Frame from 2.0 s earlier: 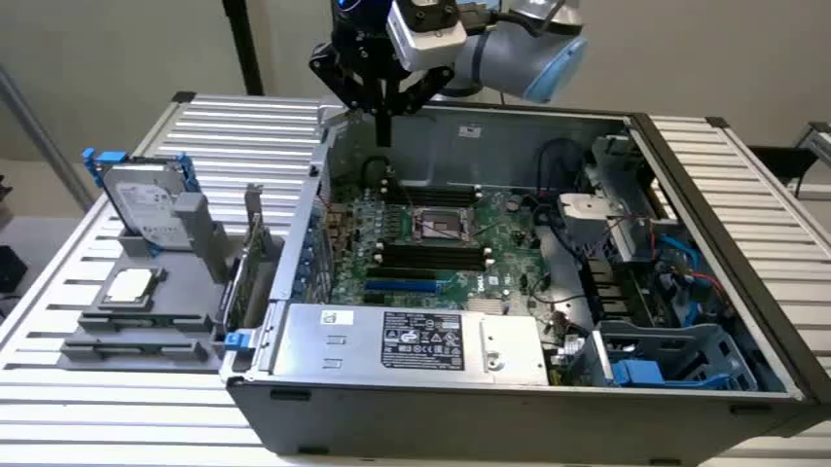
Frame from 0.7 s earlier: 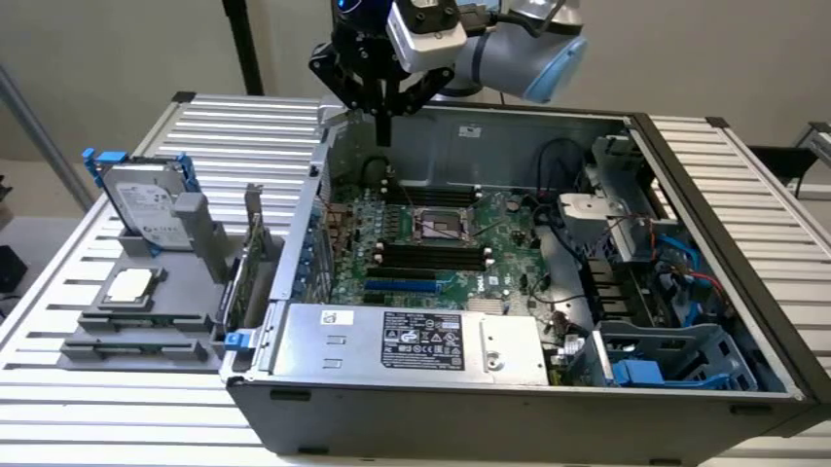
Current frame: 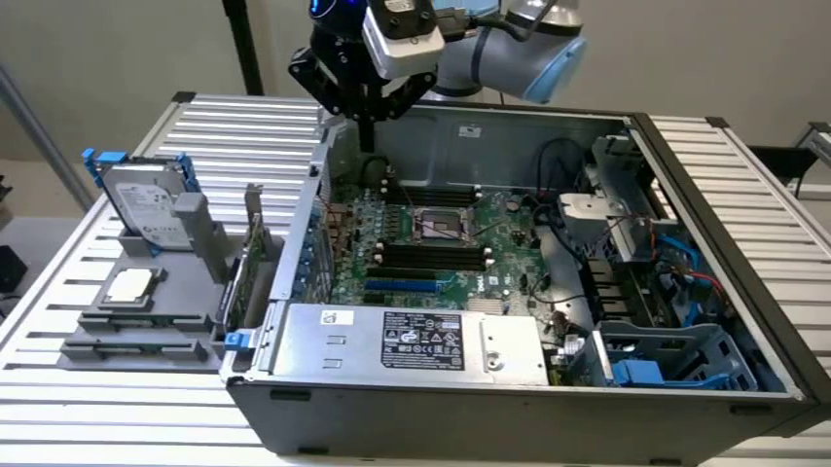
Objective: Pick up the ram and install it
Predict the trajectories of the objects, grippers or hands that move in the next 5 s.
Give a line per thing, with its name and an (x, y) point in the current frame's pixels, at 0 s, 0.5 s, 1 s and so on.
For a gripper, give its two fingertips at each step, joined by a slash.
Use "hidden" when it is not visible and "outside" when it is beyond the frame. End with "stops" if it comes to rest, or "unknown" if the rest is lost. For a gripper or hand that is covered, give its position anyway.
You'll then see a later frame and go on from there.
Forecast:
gripper: (367, 145)/(366, 145) (347, 150)/(347, 150) (331, 154)/(330, 154) (308, 158)/(307, 158) (283, 160)/(282, 160) (258, 163)/(257, 163) (233, 165)/(232, 165) (208, 167)/(207, 167) (182, 169)/(181, 169) (156, 171)/(155, 171) (130, 173)/(129, 173)

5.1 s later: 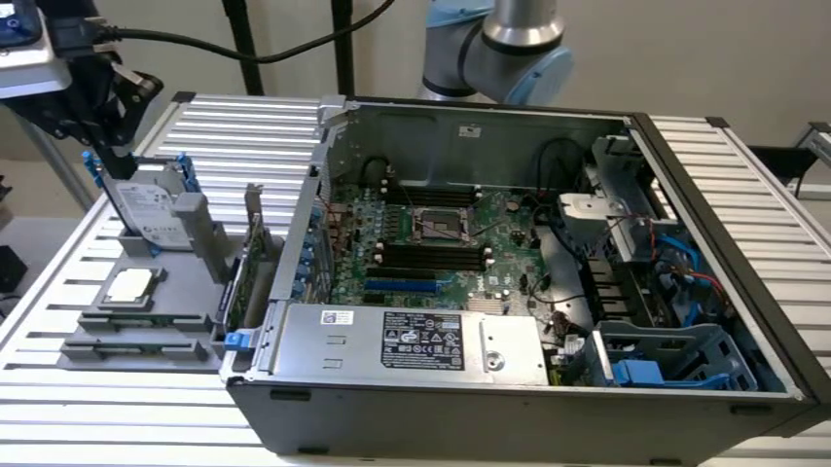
gripper: (125, 173)/(124, 173) (98, 175)/(97, 175) (84, 179)/(83, 179) (79, 185)/(78, 185) (68, 200)/(68, 199) (61, 209)/(60, 209) stops

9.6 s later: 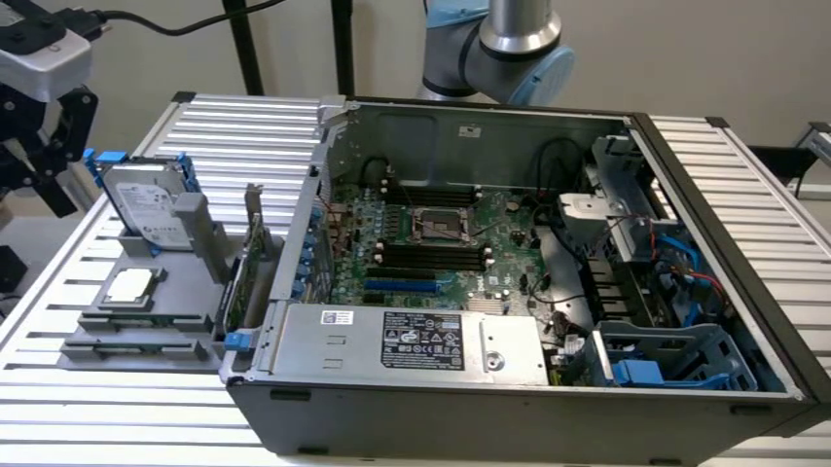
gripper: (66, 209)/(65, 209) (65, 209)/(65, 209) (63, 211)/(63, 211) (60, 213)/(59, 214) (57, 215)/(56, 216) (55, 217)/(54, 217) (55, 218)/(54, 218) (56, 220)/(55, 220) (57, 222)/(56, 222) (56, 227)/(55, 227) (56, 230)/(56, 231)

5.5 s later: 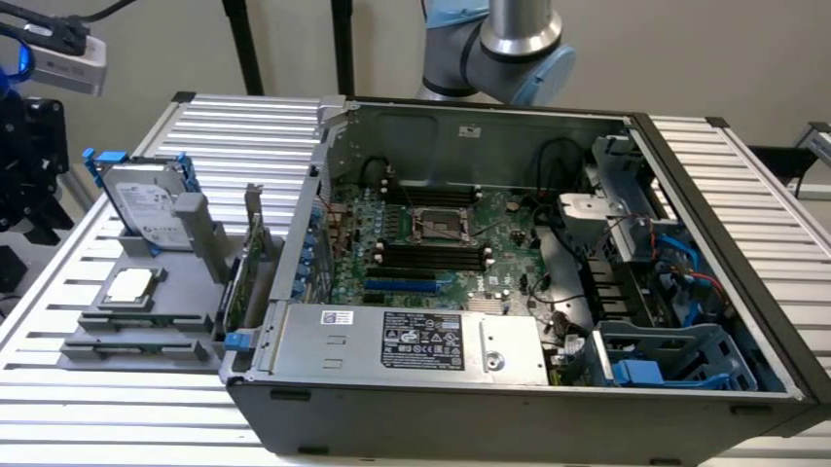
gripper: (60, 227)/(49, 240) (65, 226)/(45, 249) (70, 234)/(50, 258) (76, 240)/(57, 264) (81, 247)/(63, 270) (86, 253)/(69, 276) (91, 259)/(74, 282) (95, 265)/(79, 289) (99, 272)/(83, 296) (102, 279)/(87, 303) (105, 286)/(91, 310)

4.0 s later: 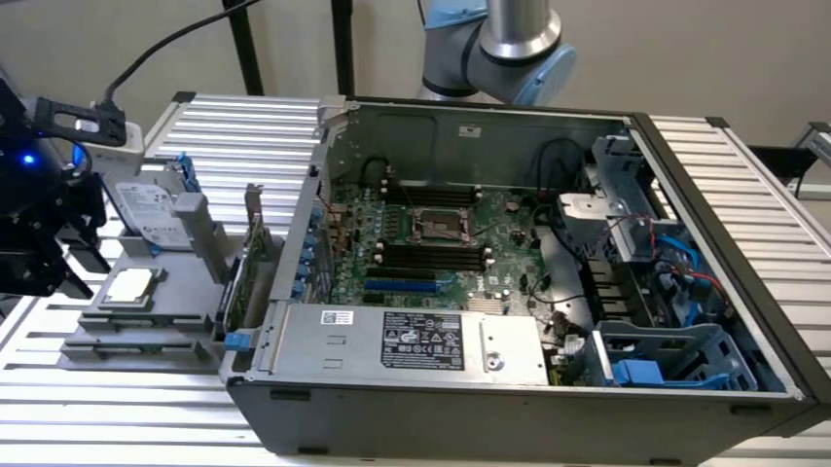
gripper: (99, 272)/(83, 296) (102, 279)/(87, 303) (105, 286)/(91, 310) (109, 292)/(95, 316) (113, 296)/(100, 320) (118, 302)/(105, 326) (122, 307)/(109, 331) (125, 312)/(113, 336) (129, 317)/(117, 340) (132, 321)/(121, 344) (135, 326)/(125, 349)

